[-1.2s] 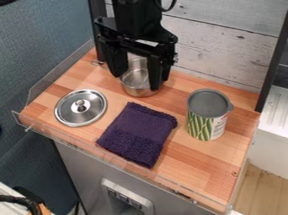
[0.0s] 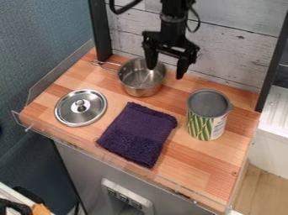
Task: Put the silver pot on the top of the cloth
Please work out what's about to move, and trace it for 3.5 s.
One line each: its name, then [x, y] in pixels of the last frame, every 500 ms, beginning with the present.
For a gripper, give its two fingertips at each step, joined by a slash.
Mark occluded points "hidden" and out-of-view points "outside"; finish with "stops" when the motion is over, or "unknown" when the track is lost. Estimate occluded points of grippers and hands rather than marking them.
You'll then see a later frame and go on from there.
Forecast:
silver pot: [140, 77] [140, 77] [138, 76] [132, 74] [122, 88] [122, 114] [129, 120] [135, 123]
purple cloth: [137, 134] [137, 134] [137, 134] [137, 134] [137, 134] [137, 134] [142, 136] [146, 137]
black robot gripper: [151, 69]/[179, 79] [152, 80]/[170, 88] [152, 85]/[162, 91] [149, 81]/[155, 85] [142, 98]/[149, 102] [142, 128]/[149, 133] [147, 136]/[154, 141] [152, 141]/[158, 147]

